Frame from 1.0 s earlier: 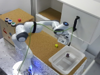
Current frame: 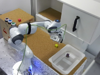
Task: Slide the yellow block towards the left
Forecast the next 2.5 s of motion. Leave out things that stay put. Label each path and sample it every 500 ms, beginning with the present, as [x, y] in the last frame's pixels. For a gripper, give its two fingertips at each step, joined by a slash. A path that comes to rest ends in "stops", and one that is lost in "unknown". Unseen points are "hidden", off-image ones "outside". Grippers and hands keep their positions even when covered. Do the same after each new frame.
gripper: [60, 41]/[54, 39] [60, 43]/[55, 40] [61, 45]/[56, 43] [63, 47]/[58, 44] [63, 46]/[59, 45] [60, 46]/[60, 45]

